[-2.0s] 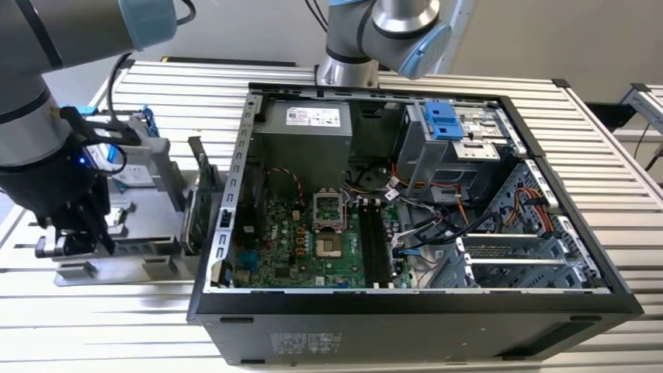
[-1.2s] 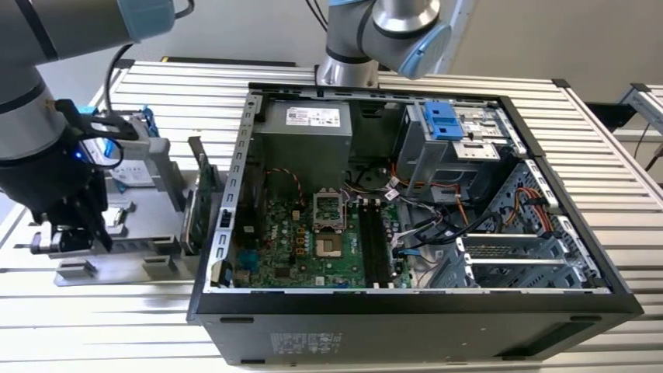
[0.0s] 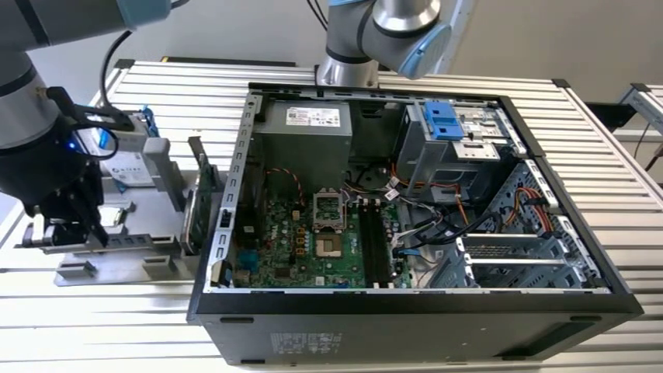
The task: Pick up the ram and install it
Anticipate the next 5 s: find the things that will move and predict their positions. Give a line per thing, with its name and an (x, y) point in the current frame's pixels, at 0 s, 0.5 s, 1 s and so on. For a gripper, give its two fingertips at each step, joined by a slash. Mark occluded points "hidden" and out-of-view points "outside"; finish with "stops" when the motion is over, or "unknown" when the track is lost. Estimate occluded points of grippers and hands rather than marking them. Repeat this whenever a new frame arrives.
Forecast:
RAM stick: (99, 243) (97, 242) (95, 240) (92, 238) (90, 236) (87, 234) (84, 231) (81, 228) (78, 225) (75, 223) (72, 220)
gripper: (98, 244)/(98, 244) (97, 242)/(97, 242) (95, 241)/(95, 241) (93, 238)/(93, 238) (91, 236)/(91, 236) (88, 233)/(88, 233) (86, 231)/(86, 231) (83, 228)/(83, 228) (80, 225)/(80, 225) (78, 223)/(78, 223) (75, 220)/(75, 220)

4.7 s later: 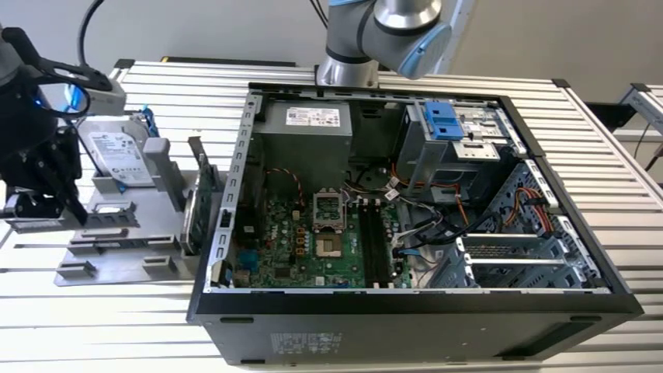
RAM stick: (74, 222) (71, 219) (68, 217) (65, 215) (62, 212) (59, 210) (56, 207) (52, 204) (49, 201) (45, 199) (41, 195)
gripper: (77, 222)/(77, 222) (74, 220)/(74, 220) (71, 217)/(71, 217) (69, 215)/(69, 215) (66, 212)/(66, 212) (64, 210)/(64, 210) (61, 207)/(61, 207) (59, 205)/(59, 205) (56, 202)/(56, 202) (52, 198)/(52, 198) (48, 194)/(48, 194)

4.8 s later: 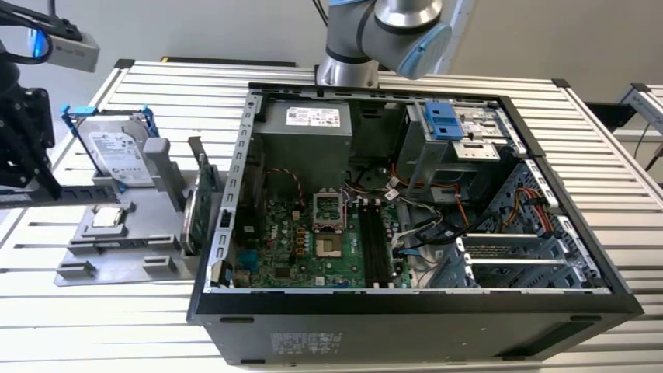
RAM stick: (42, 197) (38, 193) (34, 190) (30, 186) (25, 182) (20, 178) (16, 174) (15, 173) (16, 172) (20, 172) (26, 171)
gripper: (50, 196)/(50, 196) (45, 192)/(45, 192) (41, 188)/(41, 188) (38, 185)/(38, 185) (34, 181)/(34, 181) (29, 177)/(29, 177) (25, 173)/(25, 173) (23, 171)/(23, 171) (24, 171)/(24, 171) (28, 171)/(28, 171) (34, 171)/(34, 171)

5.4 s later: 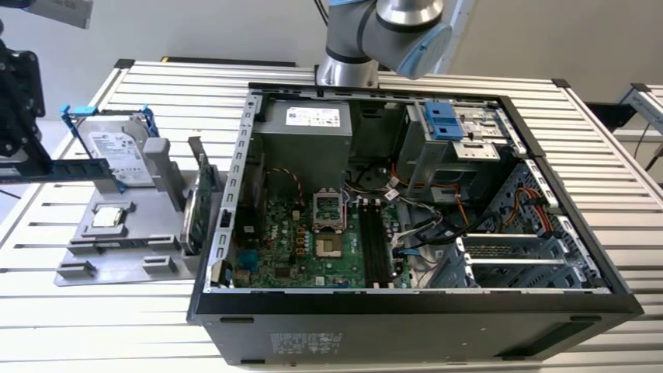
RAM stick: (32, 171) (40, 170) (49, 170) (57, 170) (66, 169) (76, 169) (85, 169) (94, 169) (103, 168) (111, 168) (120, 168)
gripper: (40, 170)/(40, 170) (48, 169)/(48, 169) (57, 169)/(57, 169) (67, 168)/(67, 168) (75, 168)/(75, 168) (84, 168)/(84, 168) (93, 168)/(93, 168) (102, 167)/(102, 167) (111, 167)/(111, 167) (119, 167)/(119, 167) (127, 167)/(127, 167)

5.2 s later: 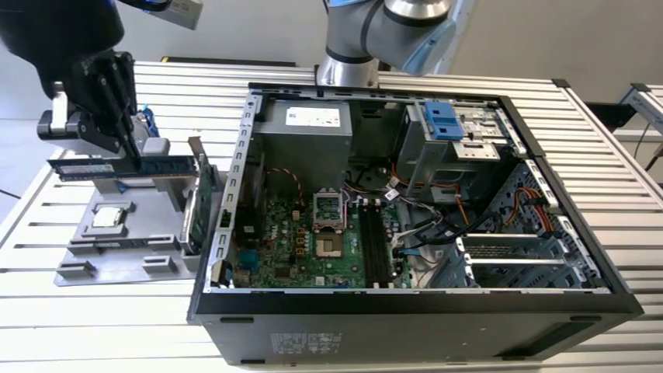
RAM stick: (123, 168) (132, 168) (140, 167) (147, 167) (153, 167) (160, 167) (167, 167) (175, 166) (183, 166) (191, 166) (198, 166)
gripper: (131, 167)/(131, 167) (139, 167)/(139, 167) (146, 166)/(146, 166) (153, 166)/(153, 166) (159, 166)/(159, 166) (167, 166)/(167, 166) (175, 166)/(175, 166) (183, 166)/(183, 166) (191, 165)/(191, 165) (199, 165)/(199, 165) (206, 165)/(206, 165)

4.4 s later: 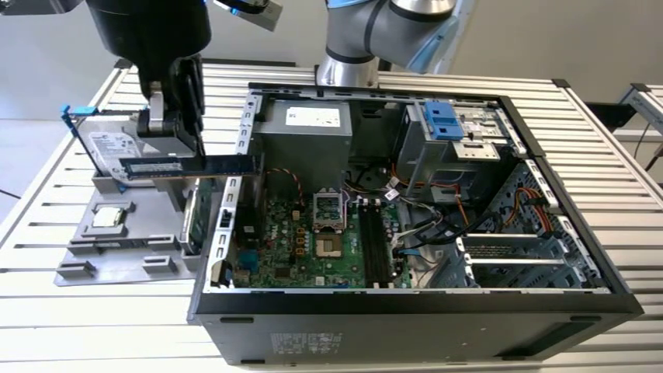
RAM stick: (190, 166) (197, 166) (204, 166) (211, 166) (219, 166) (227, 166) (235, 166) (243, 166) (252, 166) (261, 166) (269, 165)
gripper: (197, 165)/(197, 165) (205, 165)/(205, 165) (212, 165)/(212, 165) (219, 165)/(219, 165) (227, 165)/(227, 165) (234, 165)/(234, 165) (241, 165)/(241, 165) (249, 165)/(249, 165) (258, 165)/(258, 165) (267, 165)/(267, 165) (276, 165)/(276, 165)

